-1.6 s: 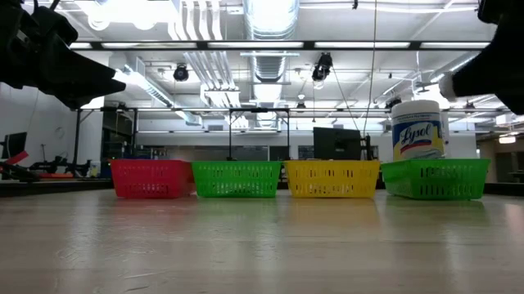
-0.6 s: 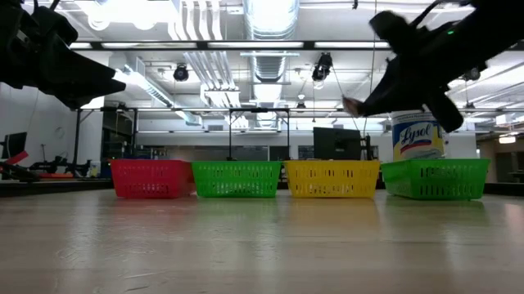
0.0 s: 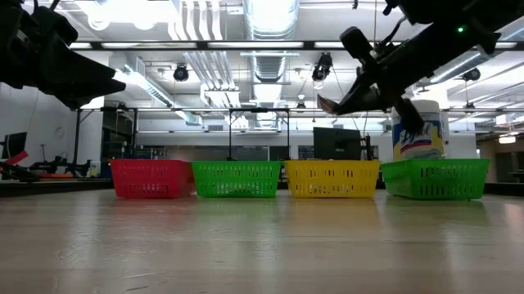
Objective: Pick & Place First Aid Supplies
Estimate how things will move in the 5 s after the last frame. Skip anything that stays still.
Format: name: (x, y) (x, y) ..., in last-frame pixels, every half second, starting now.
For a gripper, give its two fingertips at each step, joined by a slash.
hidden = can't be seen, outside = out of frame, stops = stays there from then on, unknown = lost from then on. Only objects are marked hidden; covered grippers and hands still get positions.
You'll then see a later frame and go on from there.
small reddish-white packet: (328, 105) (326, 100) (324, 97) (325, 99) (329, 105) (330, 116) (326, 131) (322, 146) (324, 156) (327, 166) (329, 174)
robot's right gripper: (337, 114)/(337, 114) (331, 106)/(331, 106) (331, 106)/(331, 106) (332, 106)/(332, 106) (340, 119)/(340, 119) (331, 120)/(331, 120) (334, 141)/(334, 141) (340, 150)/(340, 150) (334, 169)/(334, 170) (335, 177)/(335, 177) (334, 177)/(334, 177)

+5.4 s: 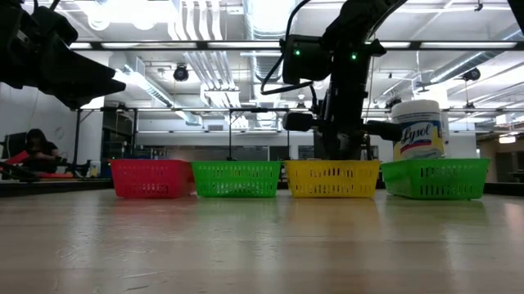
small reddish-white packet: (329, 176) (329, 184) (329, 188) stops
robot's right gripper: (334, 176)/(334, 176) (334, 176)/(334, 176) (334, 177)/(335, 177) (324, 173)/(338, 174) (305, 149)/(319, 151) (294, 133)/(304, 136) (313, 125)/(324, 126) (376, 100)/(382, 101) (515, 69)/(511, 72) outside outside

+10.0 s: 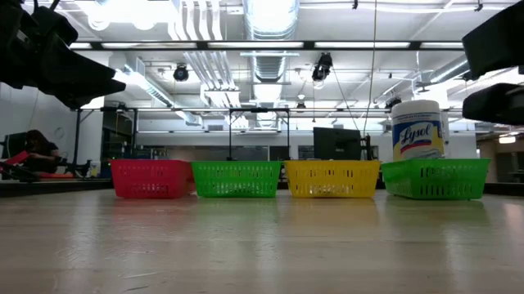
flat white packet: hidden hidden hidden hidden hidden (494, 151) (399, 124) (304, 96) (316, 89) (338, 109) (335, 124)
robot's right gripper: outside outside outside outside outside (472, 141)/(472, 141) (328, 84)/(328, 84) (296, 82)/(296, 82) (307, 77)/(307, 77) (328, 95)/(328, 95) (326, 122)/(326, 122)

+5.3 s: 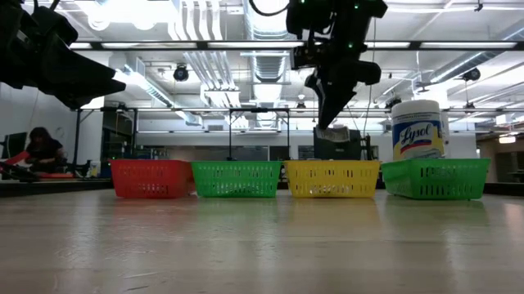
flat white packet: (332, 134) (331, 141) (331, 159) (332, 173) (332, 182) (332, 187) stops
robot's right gripper: (322, 128)/(322, 128) (314, 132)/(314, 132) (318, 150)/(318, 150) (322, 163)/(322, 163) (323, 164)/(323, 164) (316, 153)/(313, 153) (345, 126)/(343, 129) (378, 118)/(374, 121) (420, 108)/(414, 112) (469, 79)/(460, 85) outside

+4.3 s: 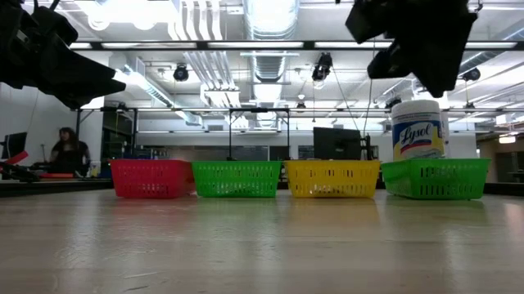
robot's right gripper: (447, 92)/(439, 97) (514, 71)/(501, 78) outside outside outside outside outside outside outside outside outside

